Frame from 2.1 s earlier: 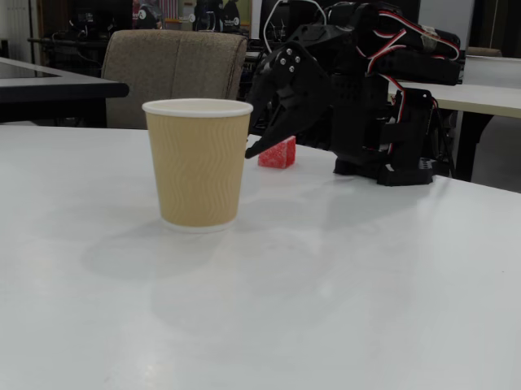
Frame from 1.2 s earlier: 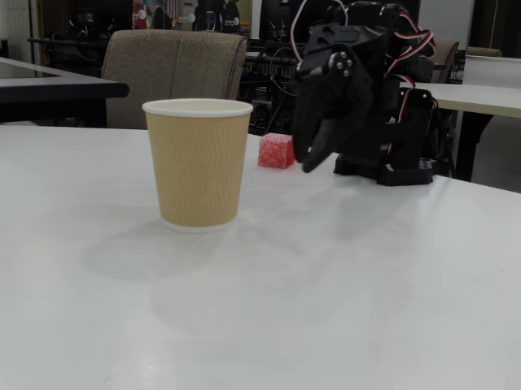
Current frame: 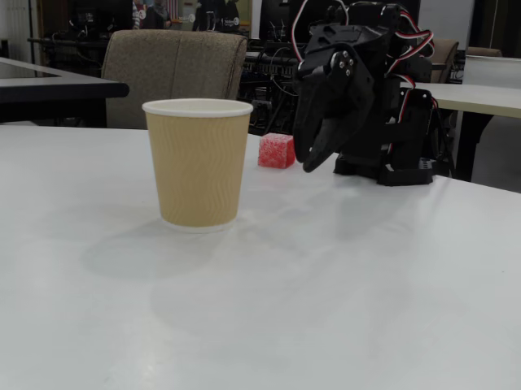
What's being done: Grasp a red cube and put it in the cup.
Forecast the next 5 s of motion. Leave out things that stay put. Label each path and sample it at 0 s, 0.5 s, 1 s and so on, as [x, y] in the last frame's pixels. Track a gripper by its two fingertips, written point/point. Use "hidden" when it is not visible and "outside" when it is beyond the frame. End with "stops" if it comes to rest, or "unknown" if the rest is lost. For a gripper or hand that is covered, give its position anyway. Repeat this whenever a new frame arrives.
gripper: [304, 180]/[304, 180] [276, 175]/[276, 175] [222, 148]/[222, 148] [204, 122]/[204, 122] [211, 117]/[211, 117] [221, 120]/[220, 120] [249, 140]/[245, 147] [251, 140]/[240, 158] [237, 116]/[219, 132] [263, 137]/[245, 153] [279, 146]/[261, 162]

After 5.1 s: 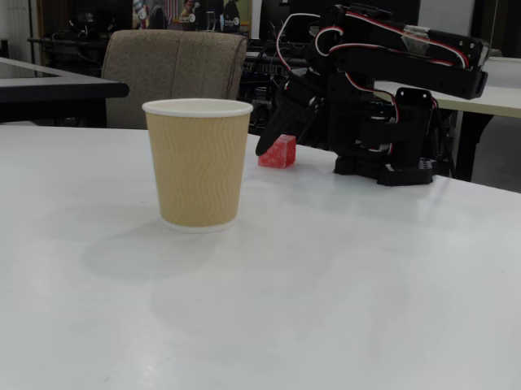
red cube: [277, 151] [277, 147] [233, 119] [215, 85] [207, 51] [218, 42] [221, 74] [222, 77] [218, 50] [210, 36] [203, 34]
gripper: [282, 148]/[264, 164] [282, 149]/[276, 154] [237, 129]/[233, 135] [172, 75]/[174, 79] [188, 69]/[198, 72] [200, 61]/[214, 64] [200, 96]/[213, 98] [201, 104]/[213, 106] [197, 56]/[210, 55] [185, 46]/[199, 44] [177, 51]/[190, 49]

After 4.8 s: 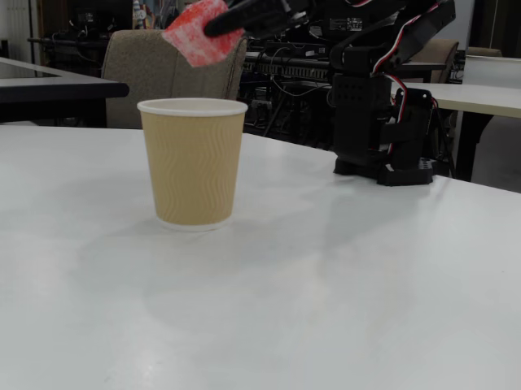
red cube: [204, 32] [202, 37] [190, 36] [192, 27] hidden hidden hidden hidden hidden hidden hidden
gripper: [178, 44]/[191, 43] [176, 51]/[189, 50] [166, 47]/[177, 46] [165, 39]/[178, 37] [166, 30]/[189, 25] [165, 28]/[193, 21] [165, 30]/outside [192, 82]/[188, 74] [227, 130]/[227, 130] [260, 171]/[260, 171] [285, 185]/[285, 185]

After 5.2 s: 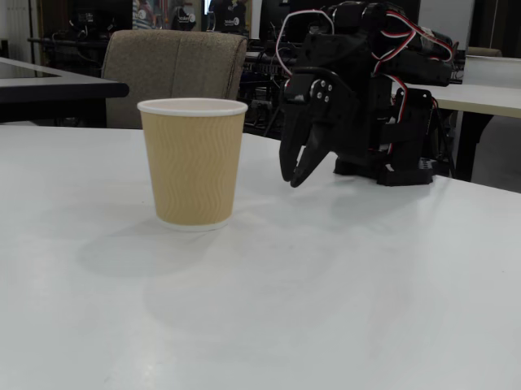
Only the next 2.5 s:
gripper: [286, 186]/[286, 186] [285, 187]/[285, 187] [285, 185]/[285, 185] [291, 186]/[291, 186] [301, 188]/[301, 188] [302, 188]/[302, 188]

